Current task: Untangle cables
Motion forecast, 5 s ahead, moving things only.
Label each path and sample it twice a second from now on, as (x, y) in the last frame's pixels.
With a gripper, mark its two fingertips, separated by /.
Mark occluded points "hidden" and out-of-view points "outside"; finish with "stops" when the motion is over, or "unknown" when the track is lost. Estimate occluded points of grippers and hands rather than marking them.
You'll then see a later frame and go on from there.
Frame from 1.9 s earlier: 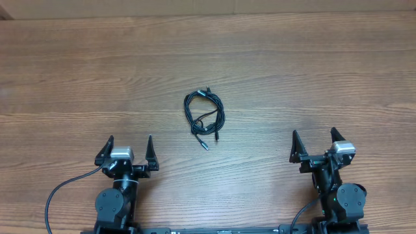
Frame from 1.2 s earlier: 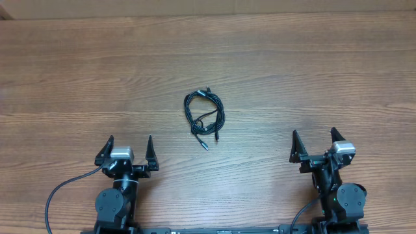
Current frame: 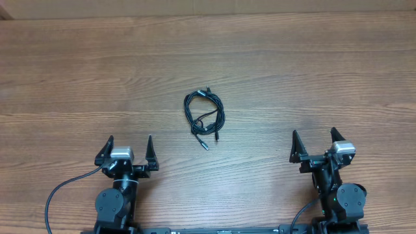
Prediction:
robot's left gripper: (114, 137)/(149, 136) (114, 138)/(149, 138) (100, 124)/(144, 131) (123, 99)/(163, 111) (164, 101)/(173, 102) (179, 116)/(183, 115) (177, 107)/(188, 106) (167, 93)/(182, 93) (177, 101)/(192, 100) (182, 104)/(192, 104) (187, 105)/(189, 105)

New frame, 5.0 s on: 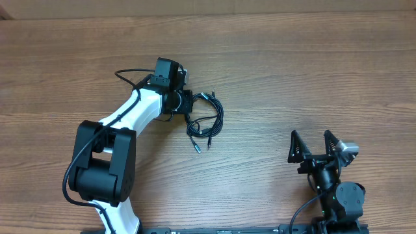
coiled black cable bundle: (204, 118) (204, 119) (207, 120) (213, 121) (214, 125) (212, 131) stops
robot's left gripper: (187, 105)/(189, 105) (187, 105)/(189, 105) (190, 105)/(190, 105) (198, 107)/(199, 107) (198, 110)/(198, 110) (196, 116)/(197, 115) (197, 115)/(197, 115) (193, 119)/(199, 118) (195, 119)/(195, 119) stops
robot's right gripper: (294, 134)/(324, 132) (308, 131)/(343, 132) (277, 120)/(302, 116) (264, 126)/(269, 130) (234, 136)/(242, 142) (226, 140)/(233, 144) (229, 134)/(234, 137) (226, 137)/(226, 137) (225, 125)/(232, 128) (205, 148)/(213, 149) (215, 159)/(223, 155)

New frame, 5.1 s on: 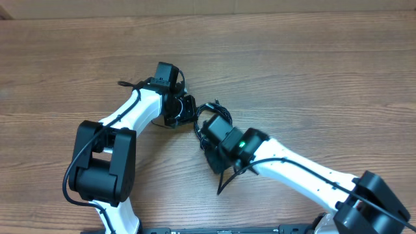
coiled black cable bundle: (214, 129) (215, 129) (216, 129) (216, 129) (227, 131) (229, 131) (227, 129) (225, 127) (224, 126) stops
robot's left gripper: (196, 119)/(196, 119) (196, 122)/(196, 122) (197, 124)/(197, 124) (197, 123)/(197, 123) (210, 121)/(210, 121) (214, 118)/(214, 118) (209, 117)/(209, 117) (211, 116)/(211, 116) (208, 114)/(208, 114) stops
robot's right gripper: (212, 161)/(220, 156) (211, 163)/(219, 156) (214, 165)/(220, 160) (222, 165)/(222, 165) (223, 163)/(223, 163) (212, 149)/(212, 149) (215, 126)/(215, 126) (215, 121)/(215, 121) (214, 115)/(219, 117) (224, 107)/(233, 111) (220, 123)/(223, 124)

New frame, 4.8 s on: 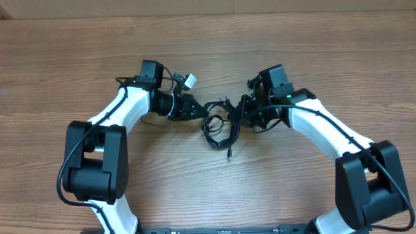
coiled black cable bundle: (221, 125) (220, 125) (220, 125) (220, 125) (220, 125) (219, 126) (218, 127) (218, 127) (218, 127) (221, 126) (229, 129)
robot's right gripper: (228, 119)/(229, 119) (222, 123)/(224, 124) (223, 121)/(226, 125) (216, 115)/(222, 123) (218, 121)/(223, 128) (222, 130)/(222, 130) (216, 123)/(224, 132) (215, 132)/(223, 138) (212, 132)/(219, 137) (218, 134)/(218, 134) (246, 144)/(246, 144)

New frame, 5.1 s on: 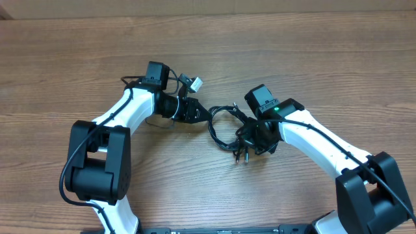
coiled black cable bundle: (231, 130) (237, 132) (237, 132) (234, 129) (230, 128) (226, 128) (225, 128) (224, 128) (224, 128) (222, 131) (220, 133)
robot's left gripper: (210, 117)/(210, 117) (208, 115)/(208, 115) (205, 116)/(211, 116) (219, 125)/(224, 125) (216, 125)/(222, 125) (207, 123)/(216, 122) (204, 120)/(214, 119) (194, 122)/(205, 120) (199, 123)/(207, 122) (202, 124)/(204, 124) (205, 124)/(205, 124)
robot's right gripper: (250, 146)/(250, 146) (254, 144)/(254, 144) (250, 143)/(250, 143) (243, 136)/(243, 136) (232, 136)/(232, 136) (229, 132)/(230, 133) (226, 133)/(231, 136) (227, 133)/(234, 136) (228, 129)/(233, 132) (225, 129)/(229, 131) (219, 133)/(220, 134)

